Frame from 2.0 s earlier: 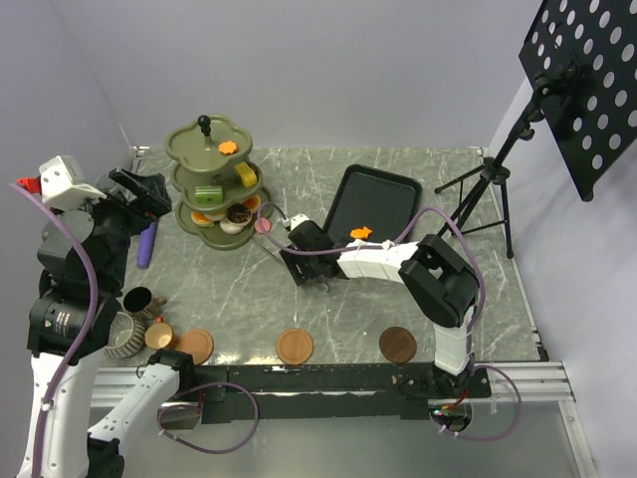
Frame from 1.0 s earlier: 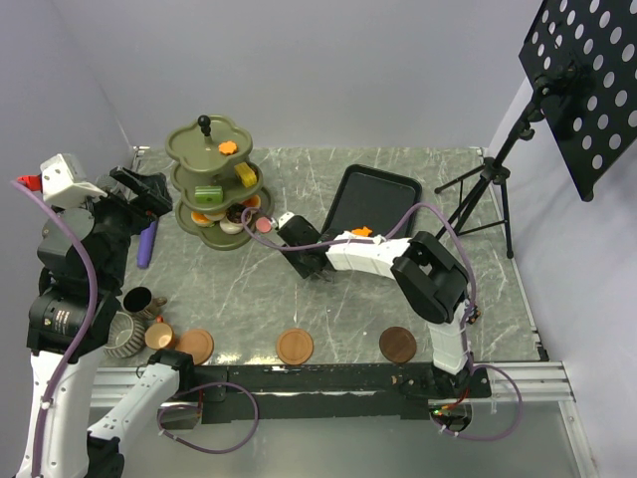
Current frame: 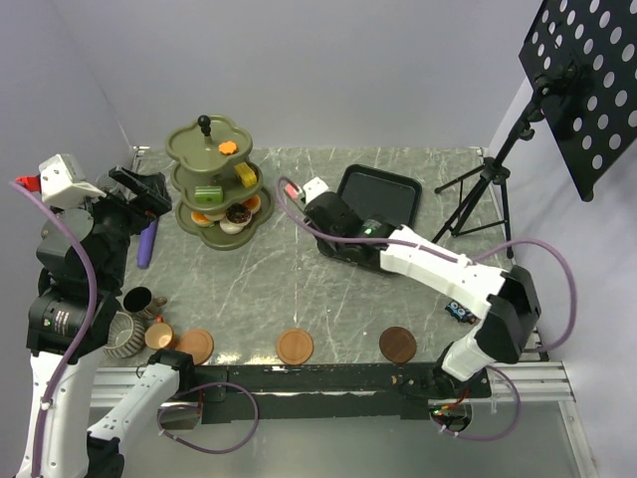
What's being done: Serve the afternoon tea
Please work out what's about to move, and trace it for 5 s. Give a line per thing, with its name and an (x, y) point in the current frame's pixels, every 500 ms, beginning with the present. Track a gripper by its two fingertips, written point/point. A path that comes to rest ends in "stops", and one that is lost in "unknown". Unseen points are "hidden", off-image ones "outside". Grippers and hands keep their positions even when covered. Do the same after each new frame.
pink macaron: (292, 190) (240, 132) (206, 150) (204, 157) stops
orange fish-shaped cookie: hidden hidden hidden hidden hidden (360, 233) hidden hidden hidden hidden (250, 128)
metal tongs: (316, 215) (268, 166) (237, 179) (236, 181) (266, 175) (338, 184) (366, 247) (365, 251) (362, 241) (338, 216) (271, 161)
robot's right gripper: (329, 239)/(338, 232) (293, 191)/(304, 182) (256, 197)/(264, 187) (250, 195)/(262, 182) (273, 175)/(285, 165) (355, 218)/(368, 213) (370, 264)/(384, 260) (363, 266)/(379, 262) (363, 260)/(375, 257) (354, 235)/(366, 231) (279, 174)/(291, 167)

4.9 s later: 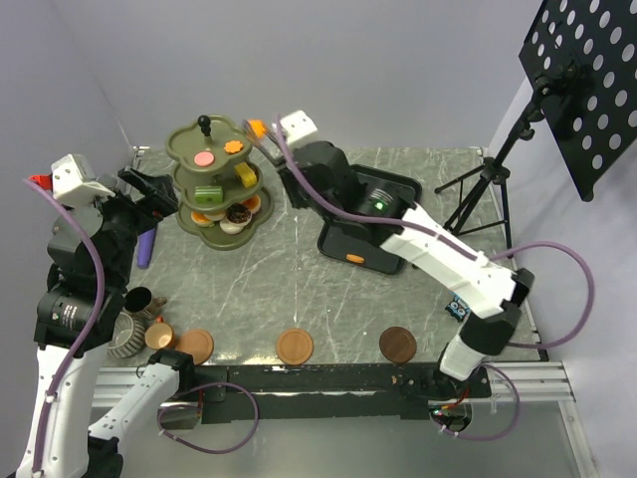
orange fish-shaped cookie: (257, 128) (212, 125) (225, 140) (226, 139) (228, 137) (228, 137) (228, 137) (228, 137) (228, 137) (228, 137) hidden
round orange biscuit: (355, 259) (355, 259) (355, 259) (355, 259) (355, 259) hidden hidden hidden (299, 171) (235, 142) (204, 133)
metal tongs: (277, 161) (237, 156) (237, 156) (279, 174) (357, 241) (362, 252) (366, 260) (364, 254) (322, 204) (258, 170) (229, 160)
robot's left gripper: (131, 194)/(168, 175) (126, 195)/(164, 175) (125, 195)/(162, 176) (124, 195)/(162, 175) (133, 191)/(171, 172) (134, 191)/(172, 173) (132, 192)/(169, 173) (131, 192)/(168, 173) (130, 191)/(168, 172) (122, 190)/(161, 170) (115, 192)/(154, 171)
robot's right gripper: (289, 181)/(301, 174) (248, 173)/(258, 165) (245, 175)/(260, 162) (282, 173)/(298, 164) (365, 266)/(380, 261) (371, 275)/(388, 273) (361, 276)/(378, 272) (363, 273)/(376, 271) (333, 221)/(346, 216) (252, 166)/(264, 158) (246, 175)/(256, 166)

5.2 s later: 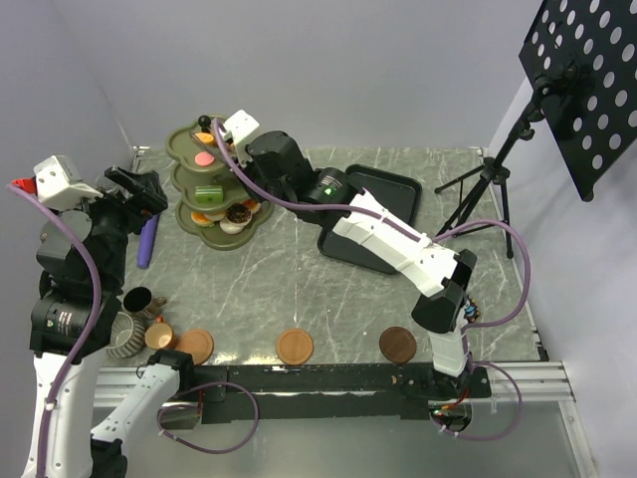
round orange biscuit: (204, 137) (205, 154) stops
metal tongs: (228, 163) (227, 163) (273, 176) (319, 189) (310, 191) (307, 199) stops
light wooden coaster: (295, 346) (295, 346) (295, 346) (295, 346) (295, 346) (295, 346) (295, 346) (295, 346) (295, 346) (300, 342) (289, 305)
robot's left gripper: (115, 192)/(154, 171) (115, 192)/(153, 171) (114, 192)/(153, 171) (120, 191)/(158, 171) (112, 193)/(151, 171) (123, 193)/(162, 173) (179, 226)/(209, 218) (269, 296)/(299, 298) (279, 327)/(304, 332) (289, 330)/(301, 332) (274, 298)/(283, 296)
robot's right gripper: (246, 179)/(257, 169) (244, 178)/(258, 166) (317, 173)/(332, 165) (317, 182)/(330, 180) (306, 197)/(320, 197) (292, 199)/(316, 200) (308, 176)/(337, 177) (358, 226)/(388, 222) (364, 218)/(395, 213) (373, 214)/(405, 209) (377, 214)/(410, 208)

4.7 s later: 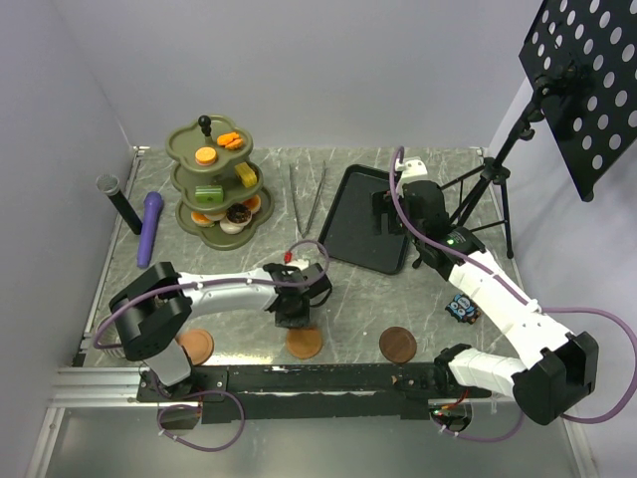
light wooden coaster: (304, 341) (281, 285) (267, 252) stops
dark wooden coaster: (397, 345) (397, 345) (397, 345) (397, 345) (397, 345) (389, 343) (376, 337) (340, 301) (304, 264) (297, 260) (297, 260)
robot's left gripper: (288, 325)/(299, 326) (265, 280)/(273, 277) (252, 243)/(261, 241) (249, 246)/(269, 242) (238, 261)/(271, 251) (224, 269)/(258, 257) (204, 262)/(240, 251) (189, 261)/(225, 247) (182, 265)/(218, 250) (182, 265)/(219, 250) (200, 276)/(234, 264)
robot's right gripper: (374, 214)/(406, 208) (380, 214)/(413, 208) (384, 218)/(417, 212) (386, 275)/(415, 264) (374, 322)/(398, 320) (366, 344)/(389, 347) (337, 332)/(360, 334) (292, 276)/(312, 276) (273, 253)/(291, 254) (268, 252)/(286, 253) (269, 239)/(291, 239)

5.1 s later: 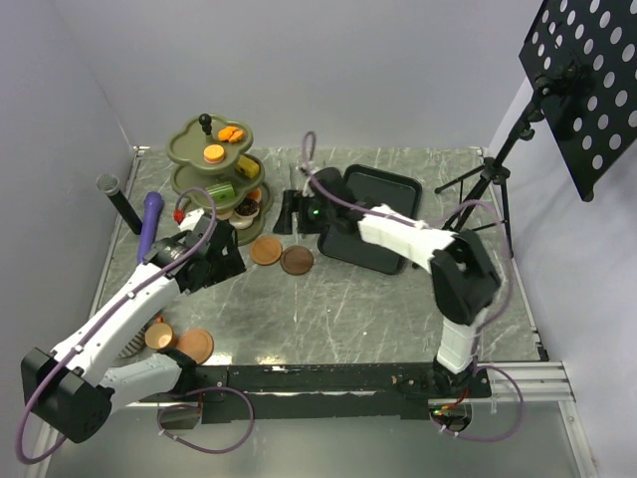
light wooden coaster: (194, 346) (194, 346) (194, 346) (194, 346) (194, 346) (194, 346) (194, 346) (201, 332) (233, 306) (243, 300) (243, 301)
robot's left gripper: (203, 283)/(236, 270) (209, 336)/(238, 316) (221, 350)/(250, 334) (223, 334)/(254, 316) (196, 340)/(223, 317) (204, 328)/(230, 305) (197, 337)/(221, 310) (207, 328)/(233, 305) (266, 285)/(293, 269) (251, 283)/(282, 268) (221, 322)/(255, 311)
robot's right gripper: (275, 230)/(297, 229) (322, 211)/(344, 212) (333, 199)/(357, 199) (334, 202)/(357, 201) (334, 204)/(358, 203) (340, 200)/(364, 199) (341, 200)/(366, 199) (344, 198)/(369, 197) (344, 198)/(369, 198) (344, 196)/(369, 195) (346, 193)/(371, 191)

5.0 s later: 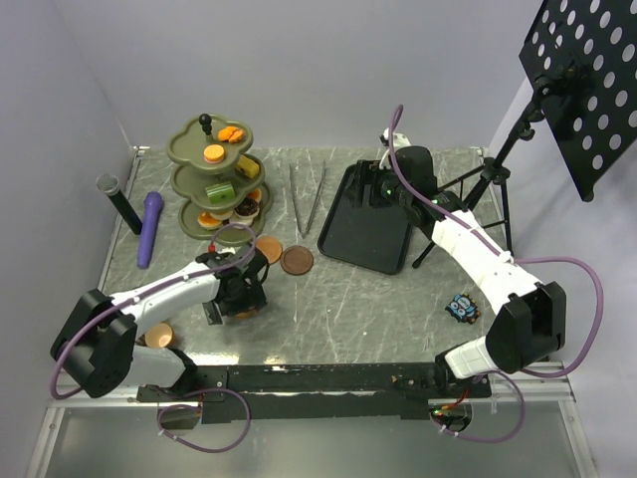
light wooden coaster: (243, 301) (243, 301) (245, 290) (239, 276) (235, 265) (233, 259) stops
robot's left gripper: (222, 321)/(255, 310) (227, 320)/(259, 312) (235, 304)/(258, 295) (232, 287)/(252, 279) (227, 276)/(248, 267) (216, 273)/(247, 262) (208, 253)/(240, 239) (189, 254)/(219, 232) (176, 255)/(208, 233) (171, 254)/(203, 232) (169, 254)/(201, 232)
robot's right gripper: (346, 193)/(371, 191) (348, 192)/(373, 191) (349, 187)/(375, 186) (352, 187)/(378, 185) (354, 187)/(380, 185) (346, 210)/(369, 200) (306, 268)/(321, 250) (301, 286)/(314, 271) (295, 265)/(310, 253) (291, 255)/(307, 242) (283, 250)/(296, 240)

